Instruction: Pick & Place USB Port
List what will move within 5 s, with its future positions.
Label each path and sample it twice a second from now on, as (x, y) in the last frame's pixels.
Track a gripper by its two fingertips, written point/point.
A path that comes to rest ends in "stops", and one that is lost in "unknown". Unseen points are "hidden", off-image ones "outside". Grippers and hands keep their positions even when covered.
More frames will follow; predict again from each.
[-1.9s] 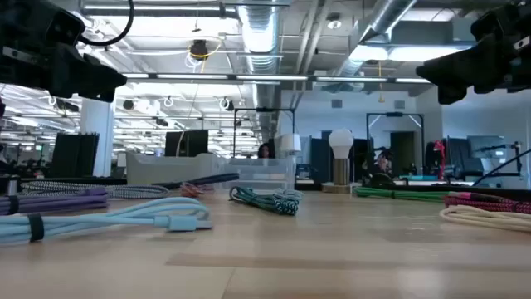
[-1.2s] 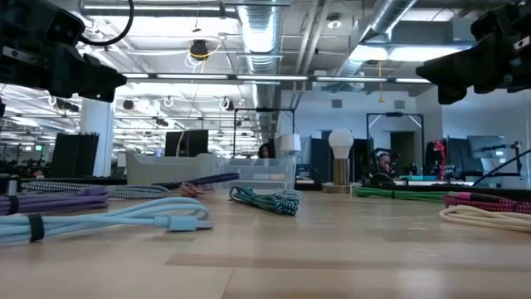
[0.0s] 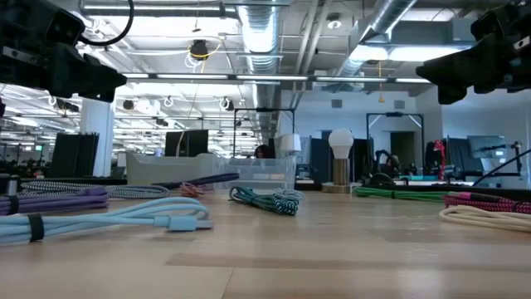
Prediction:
robot's left gripper: (124, 81)/(124, 81) (124, 81)/(124, 81) (124, 81)/(124, 81) (125, 78)/(124, 78) (125, 77)/(125, 77) (125, 76)/(125, 76) (125, 76)/(125, 76) (128, 59)/(128, 59) (140, 69)/(140, 69) (158, 58)/(158, 58) (169, 63)/(169, 63)

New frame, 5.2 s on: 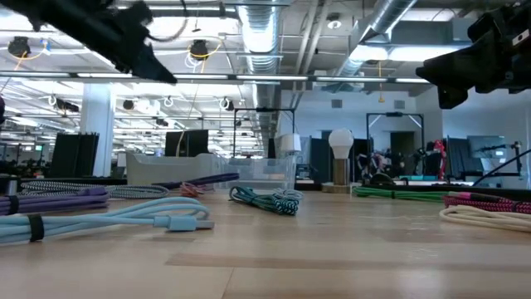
dark purple cable bundle: (196, 180) (196, 180) (196, 180) (196, 180) (196, 180) (196, 180) (196, 181) (195, 183) (196, 182) (201, 146) (179, 117)
robot's left gripper: (176, 86)/(176, 86) (189, 111)/(189, 111) (186, 144)/(186, 144) (188, 157)/(189, 158) (192, 171)/(193, 173) (194, 169)/(197, 172) (191, 188)/(194, 191) (197, 183)/(199, 185) (199, 182)/(200, 182) (212, 130)/(212, 130) (182, 115)/(182, 115)

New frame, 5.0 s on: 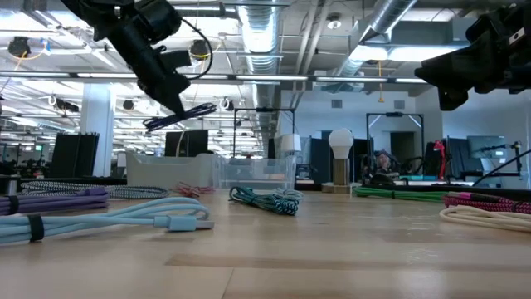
dark purple cable bundle: (179, 117) (173, 143) (171, 160) hidden hidden hidden hidden hidden hidden hidden hidden
robot's left gripper: (182, 115)/(182, 115) (173, 139)/(173, 139) (180, 165)/(180, 165) (180, 166)/(182, 167) (193, 135)/(195, 135) (203, 74)/(205, 72) (208, 66)/(210, 63) (214, 43)/(214, 38) (198, 92)/(200, 87) (193, 130)/(197, 125) (175, 153)/(185, 145)

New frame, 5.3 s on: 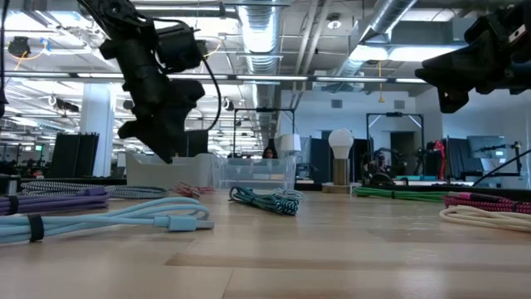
pink cable bundle: (192, 189) (200, 190) (205, 191) (207, 191) (207, 191) (208, 191) (221, 182) (236, 118) (238, 125) (241, 132) (245, 139)
robot's left gripper: (169, 163)/(179, 157) (180, 191)/(190, 186) (195, 187)/(205, 180) (196, 186)/(207, 179) (195, 187)/(208, 180) (196, 201)/(203, 199) (209, 181)/(209, 181) (223, 117)/(223, 117) (227, 73)/(227, 73) (226, 126)/(226, 126) (239, 139)/(240, 139)

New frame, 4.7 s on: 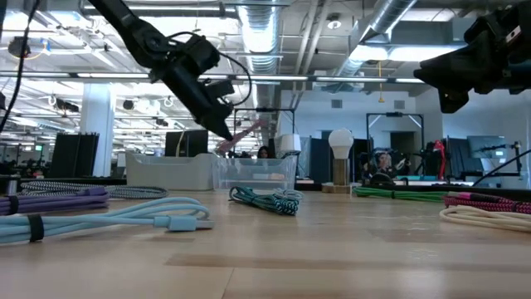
pink cable bundle: (242, 135) (246, 142) (251, 148) (251, 184) stops
robot's left gripper: (233, 137)/(233, 137) (239, 144)/(240, 144) (240, 151)/(240, 152) (240, 149)/(241, 150) (242, 98)/(243, 98) (235, 62)/(235, 62) (237, 29)/(237, 28) (168, 66)/(168, 66) (141, 106)/(141, 106) (138, 144)/(141, 142) (130, 169)/(134, 168)

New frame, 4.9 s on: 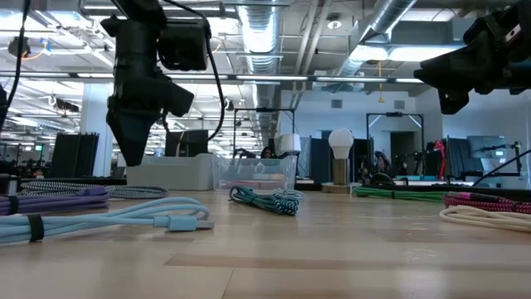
black-and-white braided cable bundle: (95, 190) (95, 190) (95, 190) (93, 190) (101, 189) (148, 132) (166, 111) (177, 100) (174, 124) (169, 144) (170, 159)
robot's left gripper: (131, 165)/(134, 163) (124, 182)/(128, 181) (136, 185)/(140, 184) (127, 197)/(130, 197) (137, 193)/(138, 193) (175, 126)/(175, 126) (201, 71)/(201, 71) (197, 84)/(198, 84) (187, 118)/(188, 118) (177, 137)/(178, 138) (184, 163)/(185, 163)

